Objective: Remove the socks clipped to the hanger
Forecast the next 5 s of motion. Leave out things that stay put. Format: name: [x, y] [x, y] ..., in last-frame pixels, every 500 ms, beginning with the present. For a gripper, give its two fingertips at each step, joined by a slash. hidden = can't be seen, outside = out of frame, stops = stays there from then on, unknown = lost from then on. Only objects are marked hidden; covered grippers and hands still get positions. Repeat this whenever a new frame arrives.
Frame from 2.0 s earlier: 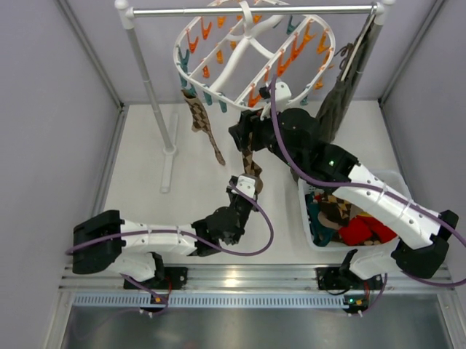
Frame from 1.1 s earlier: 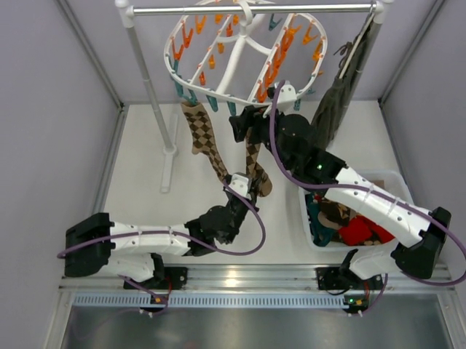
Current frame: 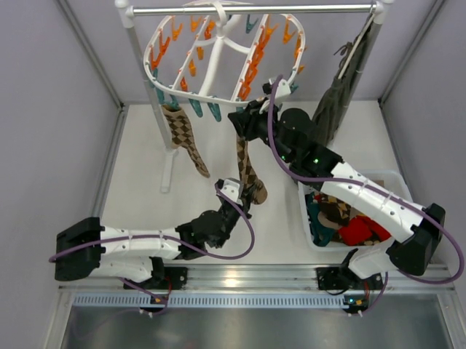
brown argyle sock: [248, 170] [254, 202] [277, 207] [316, 204] [360, 201] [370, 195] [372, 198] [372, 206] [362, 203] stops
brown argyle sock: [183, 136] [186, 133] [186, 140] [174, 131] [172, 131] [172, 124] [176, 120] [170, 115] [176, 113] stops
white clip hanger: [224, 56] [226, 57] [224, 60] [225, 62] [226, 63] [227, 64] stops
robot's left gripper: [254, 185]/[254, 185] [256, 196]/[256, 196] [277, 205]/[277, 205] [331, 196]/[331, 197] [379, 180]/[397, 205] [371, 185]/[388, 209] [363, 186]/[380, 208] [309, 208]/[327, 230] [237, 191]/[262, 202] [189, 173]/[214, 168] [168, 144]/[187, 136]
robot's right gripper: [231, 113]/[236, 111] [227, 111]/[244, 106] [250, 140]/[275, 126] [308, 165]/[335, 151] [380, 158]/[416, 161] [380, 159]/[418, 164] [377, 167]/[416, 170] [360, 160]/[396, 161] [333, 153]/[367, 150] [329, 155]/[361, 150] [311, 162]/[340, 151]

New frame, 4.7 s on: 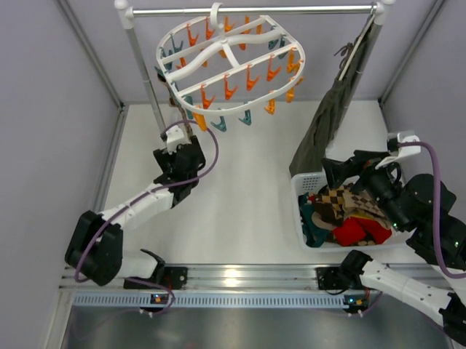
brown argyle sock: [179, 113] [172, 108] [171, 107] [172, 112] [200, 141] [217, 157] [220, 161] [225, 164] [228, 166] [230, 167] [233, 180]
white clip hanger: [231, 65] [229, 65] [229, 65] [228, 65] [238, 63] [237, 61] [238, 59] stops
robot's left gripper: [169, 159]/[193, 150] [171, 137]/[185, 132] [180, 128]/[186, 126] [189, 138]/[189, 138] [226, 167]/[226, 167] [238, 186]/[238, 186] [238, 188]/[238, 188] [242, 191]/[242, 191] [244, 191]/[244, 191] stops
robot's right gripper: [323, 158]/[354, 150] [304, 164]/[333, 151] [297, 166]/[324, 151] [291, 169]/[316, 153] [287, 170]/[305, 150] [236, 138]/[252, 123] [201, 126]/[222, 113] [194, 125]/[215, 111] [193, 124]/[212, 112] [193, 120]/[212, 110] [199, 111]/[204, 109]

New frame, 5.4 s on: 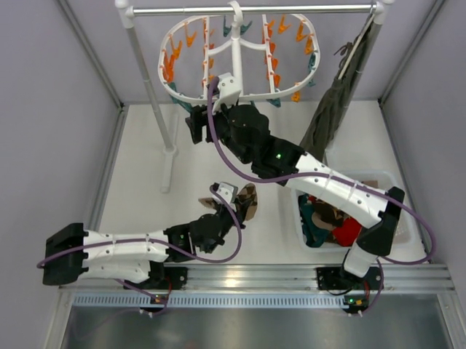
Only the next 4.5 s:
brown argyle sock: [361, 203] [361, 203] [361, 203] [361, 205] [361, 207] [361, 209] [361, 212] stops
brown argyle sock: [239, 202] [270, 218] [303, 220] [335, 214] [356, 216] [348, 212] [335, 207] [329, 208] stops
robot's left gripper: [250, 199]/[250, 199] [268, 224]/[268, 224] [326, 212]/[326, 212] [361, 206]/[361, 206] [354, 227]/[356, 230] [351, 204]/[366, 225] [265, 182]/[289, 195] [168, 172]/[195, 165] [134, 174]/[165, 171] [130, 181]/[162, 181]
robot's right gripper: [186, 120]/[209, 109] [232, 171]/[253, 146] [327, 169]/[351, 149] [362, 163]/[387, 153] [352, 165]/[378, 155] [349, 164]/[376, 154] [332, 153]/[367, 149] [337, 163]/[370, 166] [358, 176]/[394, 175] [358, 182]/[394, 180]

